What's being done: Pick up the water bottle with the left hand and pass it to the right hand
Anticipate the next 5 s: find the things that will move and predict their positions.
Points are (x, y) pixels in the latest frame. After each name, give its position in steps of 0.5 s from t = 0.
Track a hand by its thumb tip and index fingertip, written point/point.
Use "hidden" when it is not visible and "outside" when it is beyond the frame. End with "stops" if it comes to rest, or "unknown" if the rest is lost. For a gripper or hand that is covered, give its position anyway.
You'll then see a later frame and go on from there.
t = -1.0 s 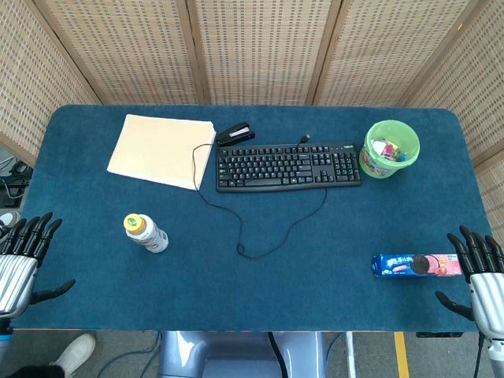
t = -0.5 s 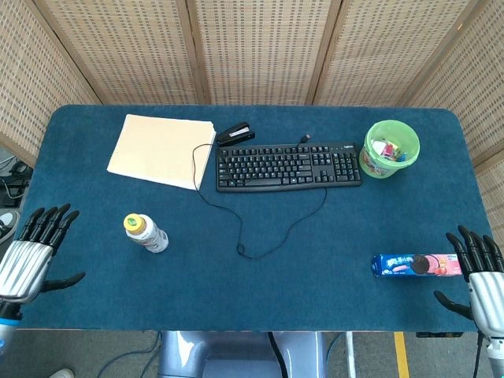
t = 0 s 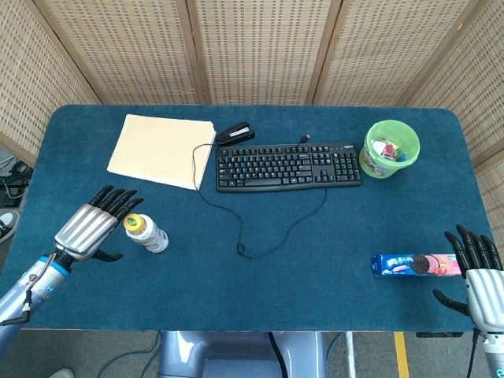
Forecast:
white bottle with yellow cap: (146, 233) (146, 233) (146, 234) (150, 228) (188, 209) (243, 209) (286, 208) (296, 202) (297, 198) (311, 192) (325, 191)
left robot hand: (123, 255)/(143, 199) (140, 248)/(161, 194) (140, 246)/(147, 214) (146, 239)/(151, 209) (182, 222)/(187, 186) (239, 220)/(248, 180) (286, 220)/(297, 178) (298, 218)/(311, 173) (290, 215)/(309, 160) (258, 212)/(280, 135) (163, 198)/(162, 124)
right robot hand: (433, 291)/(445, 232) (434, 289)/(447, 231) (436, 287)/(452, 230) (427, 289)/(440, 230) (380, 276)/(387, 215) (309, 243)/(313, 183) (273, 233)/(283, 183) (266, 221)/(281, 194) (276, 212)/(285, 194) (289, 205)/(300, 190) (303, 205)/(315, 190)

